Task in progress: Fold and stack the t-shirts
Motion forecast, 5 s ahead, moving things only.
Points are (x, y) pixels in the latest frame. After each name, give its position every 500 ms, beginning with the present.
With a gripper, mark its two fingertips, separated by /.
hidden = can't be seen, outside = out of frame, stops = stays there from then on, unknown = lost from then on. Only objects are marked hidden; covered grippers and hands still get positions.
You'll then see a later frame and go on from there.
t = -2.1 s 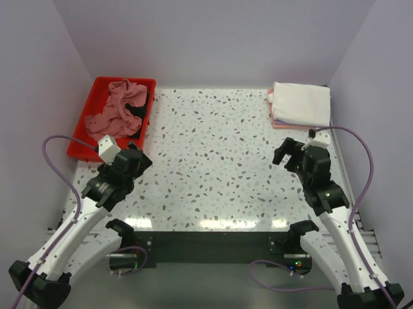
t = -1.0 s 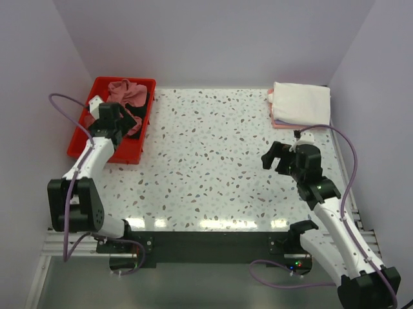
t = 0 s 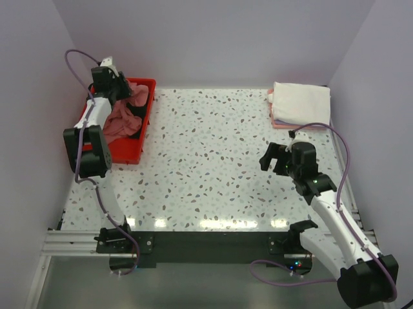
pink t-shirt: (119, 113) (116, 111) (125, 111) (152, 115) (179, 119) (214, 136) (241, 160) (226, 172) (224, 174) stops
robot's left gripper: (124, 92)/(131, 90) (128, 96)/(128, 96) (82, 58)/(82, 58) (99, 46)/(99, 46) (182, 56)/(182, 56) (256, 69)/(256, 69) (221, 106)/(221, 106) (176, 154)/(176, 154) (170, 157)/(170, 157) stops
robot's right gripper: (260, 160)/(282, 163) (262, 159)/(283, 163) (262, 159)/(283, 162) (262, 159)/(283, 162) (265, 157)/(287, 160) (270, 155)/(292, 160) (270, 155)/(292, 159) (256, 168)/(277, 171) (259, 190)/(279, 198) (258, 197)/(266, 199) (263, 182)/(263, 182)

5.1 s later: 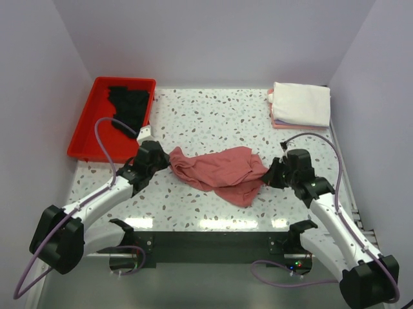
pink t-shirt: (221, 173) (233, 160) (229, 132) (223, 119) (230, 133) (235, 136) (214, 164) (212, 166) (212, 166) (216, 167) (222, 169)
robot's left gripper: (168, 156)/(168, 156) (160, 130)/(160, 130) (146, 108)/(146, 108) (120, 80)/(120, 80) (98, 83)/(98, 83) (142, 67)/(142, 67) (168, 120)/(188, 115) (166, 129)/(186, 123) (166, 146)/(186, 142) (164, 149)/(184, 144) (162, 150)/(182, 145)
robot's right gripper: (262, 178)/(263, 178) (270, 127)/(271, 128) (279, 92)/(279, 92) (321, 75)/(322, 75) (382, 75)/(383, 75) (340, 48)/(341, 48) (268, 99)/(290, 102) (249, 126)/(272, 128) (242, 174)/(264, 174) (256, 172)/(276, 176) (271, 170)/(291, 179)

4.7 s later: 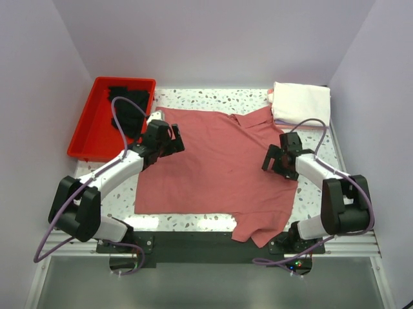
pink t-shirt: (220, 168) (223, 169) (223, 169) (220, 175) (217, 181) (217, 181) (217, 181) (217, 180) (218, 177) stops
robot's left gripper: (162, 150)/(182, 145) (163, 152)/(183, 147) (162, 166)/(182, 161) (151, 181)/(171, 173) (144, 182)/(165, 174) (166, 163)/(185, 158) (170, 174)/(189, 171) (173, 171)/(192, 168) (173, 171)/(192, 168) (171, 174)/(190, 170) (168, 173)/(188, 170)
robot's right gripper: (265, 170)/(285, 177) (270, 173)/(289, 182) (251, 171)/(272, 174) (244, 189)/(264, 191) (242, 190)/(264, 192) (242, 133)/(262, 133) (238, 131)/(252, 128) (247, 129)/(250, 128) (249, 109)/(250, 109) (232, 105)/(247, 95) (240, 99)/(260, 96)

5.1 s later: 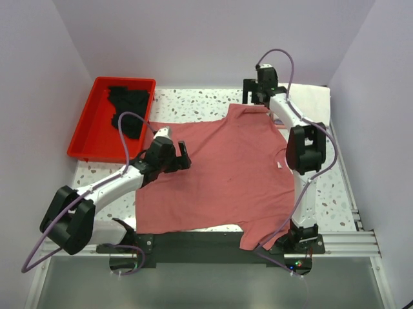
pink t-shirt: (219, 176) (219, 176) (220, 174) (221, 173) (220, 172) (219, 169) (218, 167) (217, 161) stops
robot's left gripper: (170, 165)/(190, 162) (192, 163)/(210, 162) (219, 167)/(236, 169) (220, 171)/(237, 172) (220, 165)/(238, 169) (179, 143)/(198, 140) (164, 138)/(183, 133) (169, 126)/(187, 122) (169, 125)/(188, 122) (147, 178)/(167, 170) (142, 194)/(160, 182)
robot's right gripper: (245, 100)/(265, 100) (236, 112)/(253, 115) (233, 105)/(249, 110) (228, 91)/(244, 96) (235, 92)/(252, 95) (234, 106)/(253, 107) (237, 117)/(255, 116) (244, 113)/(262, 114) (241, 111)/(260, 110) (240, 128)/(262, 127) (246, 159)/(268, 160)

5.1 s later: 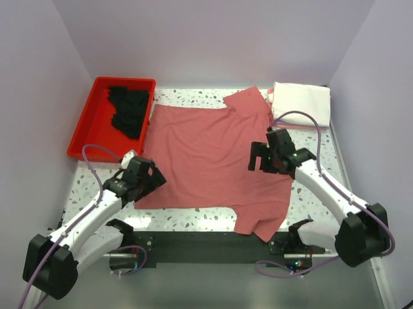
robot's left gripper: (146, 192)/(164, 180) (152, 185)/(170, 174) (152, 187)/(171, 178) (152, 185)/(170, 175) (150, 184)/(169, 175) (142, 187)/(161, 176) (139, 206)/(152, 195) (144, 201)/(147, 199) (137, 190)/(137, 190) (135, 184)/(135, 184) (136, 184)/(136, 184)
robot's right gripper: (249, 168)/(271, 170) (252, 217)/(273, 223) (258, 211)/(280, 218) (263, 201)/(285, 208) (256, 196)/(277, 202) (255, 206)/(278, 210) (259, 201)/(283, 204) (259, 200)/(283, 201) (251, 217)/(274, 211) (249, 231)/(265, 221) (258, 236)/(271, 230)

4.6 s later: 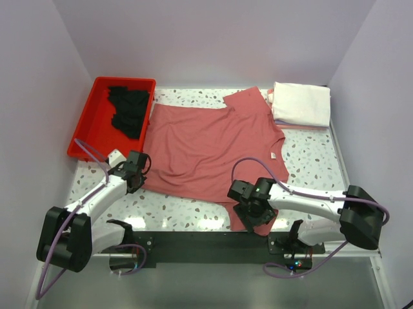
pink t-shirt: (218, 155) (218, 155) (218, 155) (218, 155) (217, 156) (216, 156) (216, 152) (216, 147) (216, 143) stops
robot's left gripper: (135, 183)/(135, 183) (135, 184)/(135, 184) (136, 183)/(136, 183) (134, 183)/(134, 183) (133, 196)/(133, 196) (136, 198)/(136, 198) (136, 193)/(136, 193) (138, 175)/(138, 175) (140, 158)/(140, 158) (143, 154)/(143, 154) (144, 151)/(144, 151)
robot's right gripper: (251, 232)/(265, 223) (259, 237)/(270, 231) (263, 233)/(264, 232) (263, 216)/(263, 216) (269, 221)/(269, 221) (267, 223)/(268, 223) (271, 202)/(271, 202) (284, 178)/(284, 178) (286, 160)/(287, 160) (282, 142)/(282, 142) (278, 137)/(278, 137)

